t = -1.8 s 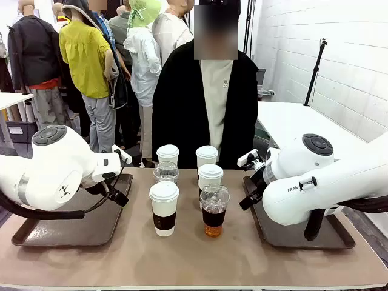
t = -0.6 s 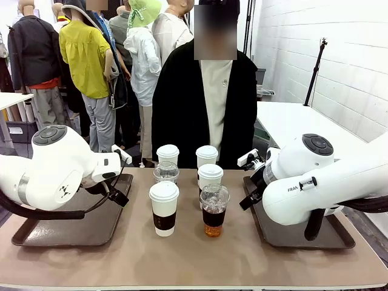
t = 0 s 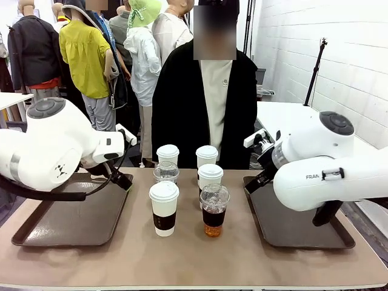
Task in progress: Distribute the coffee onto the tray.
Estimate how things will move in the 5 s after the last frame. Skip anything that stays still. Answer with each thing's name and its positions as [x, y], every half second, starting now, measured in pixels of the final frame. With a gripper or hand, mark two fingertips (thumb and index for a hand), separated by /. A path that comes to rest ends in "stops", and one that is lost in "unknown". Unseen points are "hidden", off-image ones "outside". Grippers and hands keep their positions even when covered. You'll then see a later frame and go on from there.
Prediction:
white lidded paper coffee cup: [164, 208] [164, 208] [164, 208] [164, 208] [164, 208] [164, 208] [164, 208] [164, 208] [164, 208] [157, 201] [134, 188]
hand on the left: outside outside outside outside outside [141, 154]/[136, 159] [141, 164]/[126, 176] [147, 182]/[121, 203] [166, 197]/[155, 218] [163, 192]/[151, 211] [142, 178]/[127, 196]
robot's left gripper: [128, 190]/[109, 176] [131, 178]/[112, 163] [128, 183]/[112, 166] [118, 168]/[103, 152] [117, 151]/[102, 137] stops
robot's right gripper: [267, 178]/[248, 190] [271, 169]/[252, 183] [270, 166]/[254, 182] [278, 154]/[266, 170] [281, 148]/[269, 163] [282, 148]/[269, 163] [282, 148]/[270, 163] [282, 148]/[270, 163] [282, 148]/[270, 163] [283, 148]/[271, 163] [282, 149]/[278, 167]

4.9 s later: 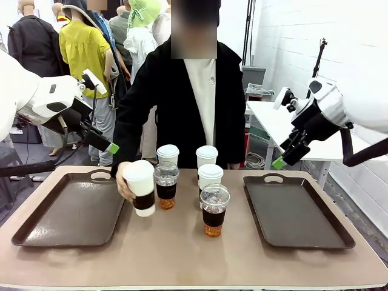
white lidded paper coffee cup: [141, 188] [104, 187] [67, 187] [58, 189] [55, 193] stops
hand on the left: [149, 178]/[135, 197] [115, 180]/[95, 192] [82, 183]/[54, 188] [79, 180]/[52, 180] [83, 176]/[59, 171] [123, 166]/[109, 165] [161, 160]/[156, 163] [160, 163]/[154, 167] stops
robot's right gripper: [282, 149]/[276, 165] [273, 146]/[275, 165] [257, 154]/[257, 172] [252, 163]/[252, 179] [253, 163]/[253, 179] [249, 172]/[251, 189] [243, 183]/[247, 199] [237, 186]/[241, 202] [238, 186]/[241, 202] [232, 192]/[236, 208] [227, 198]/[232, 214]

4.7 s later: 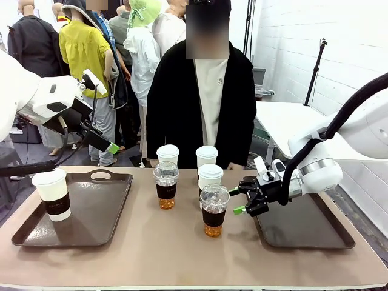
white lidded paper coffee cup: [206, 166] [207, 165] [207, 164] [207, 163] [196, 155] [185, 147] [173, 139] [126, 144] [92, 151] [81, 163] [69, 175]
clear plastic iced coffee cup: [214, 210] [213, 210] [213, 209] [212, 209] [212, 210] [213, 210] [213, 210] [214, 210] [224, 205] [248, 194] [272, 183]
hand on the left: [159, 163]/[155, 168] [159, 163]/[154, 168] [159, 162]/[154, 167] [159, 162]/[153, 167] [163, 153]/[159, 159] [167, 143]/[166, 151] [170, 134]/[172, 143] [131, 135]/[120, 146] [103, 141]/[85, 151] [92, 155]/[73, 160] [81, 169]/[61, 168]
hand on the right: [227, 169]/[233, 173] [218, 165]/[227, 170] [209, 161]/[220, 167] [200, 157]/[214, 164] [200, 151]/[210, 160] [201, 146]/[207, 155] [201, 140]/[203, 151] outside outside outside outside
robot's right gripper: [230, 195]/[234, 211] [226, 198]/[231, 215] [221, 200]/[226, 217] [215, 200]/[222, 217] [212, 204]/[220, 221] [207, 207]/[216, 224] [204, 208]/[213, 223] [203, 212]/[209, 222] [216, 205]/[222, 216] [254, 185]/[260, 196] [263, 184]/[268, 194]

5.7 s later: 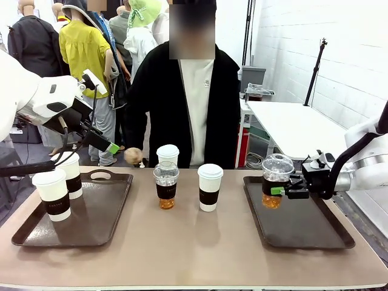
white lidded paper coffee cup: [168, 165] [168, 165] [168, 165] [168, 165] [168, 165] [168, 165] [168, 165] [168, 165] [168, 165] [148, 166] [115, 166]
clear plastic iced coffee cup: [275, 180] [280, 172] [280, 170] [279, 171] [278, 172] [277, 174] stops
hand on the left: [141, 159]/[135, 163] [157, 163]/[150, 168] [158, 166]/[153, 170] [159, 166]/[154, 170] outside outside outside outside [176, 145]/[166, 149] [158, 148]/[143, 149] [128, 151]/[105, 149]
robot's right gripper: [267, 182]/[271, 191] [275, 170]/[277, 178] [275, 170]/[276, 177] [274, 171]/[274, 178] [272, 174]/[272, 182] [272, 175]/[272, 182] [275, 176]/[275, 185] [284, 181]/[284, 190] [290, 183]/[288, 192] stops

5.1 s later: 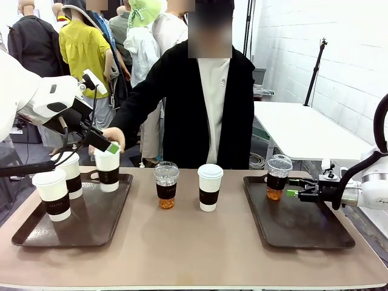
white lidded paper coffee cup: [108, 166] [95, 183] [87, 193] stops
white lidded paper coffee cup: [209, 187] [209, 187] [209, 187] [209, 187] [209, 187] [209, 187] [209, 187] [209, 187] [209, 187] [210, 186] [208, 177]
hand on the left: [122, 152]/[97, 149] [109, 168]/[83, 164] [104, 178]/[76, 172] [132, 165]/[111, 162] [171, 153]/[166, 156] [180, 164]/[175, 169] [179, 165]/[173, 169] [177, 164]/[170, 169] [170, 162]/[164, 168] [166, 162]/[160, 167] [166, 156]/[160, 162]
hand on the right: outside outside outside outside outside outside outside outside [226, 155]/[230, 161] [213, 166]/[222, 176] [202, 167]/[214, 180]
robot's right gripper: [290, 183]/[288, 192] [289, 183]/[288, 192] [290, 186]/[288, 195] [286, 192]/[286, 202] [275, 196]/[276, 207] [257, 201]/[259, 214] [251, 198]/[253, 211] [247, 192]/[249, 206] stops

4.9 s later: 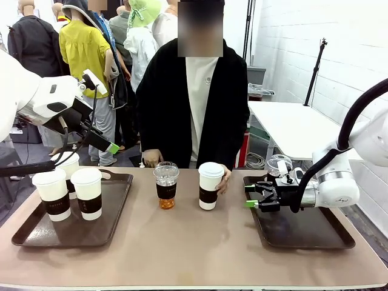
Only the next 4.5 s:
white lidded paper coffee cup: [210, 185] [200, 147] [182, 138] [169, 141] [131, 147] [108, 168] [104, 174] stops
hand on the left: [162, 161]/[157, 166] [180, 133]/[173, 145] [193, 118]/[182, 121] [177, 124]/[167, 130] [143, 133]/[124, 132] [121, 154]/[99, 152] [141, 150]/[125, 151] [172, 139]/[163, 144] [169, 164]/[162, 169] [166, 166]/[159, 170]
hand on the right: [203, 175]/[216, 188] [195, 137]/[204, 150] [182, 129]/[185, 140] [185, 133]/[185, 143] [207, 147]/[210, 155] [216, 161]/[223, 166] outside outside outside outside
robot's right gripper: [245, 190]/[247, 203] [245, 190]/[247, 203] [245, 190]/[247, 203] [245, 190]/[247, 203] [245, 190]/[247, 203] [238, 190]/[240, 203] [226, 192]/[226, 206] [211, 189]/[210, 203] [201, 184]/[200, 197] [201, 184]/[199, 197]

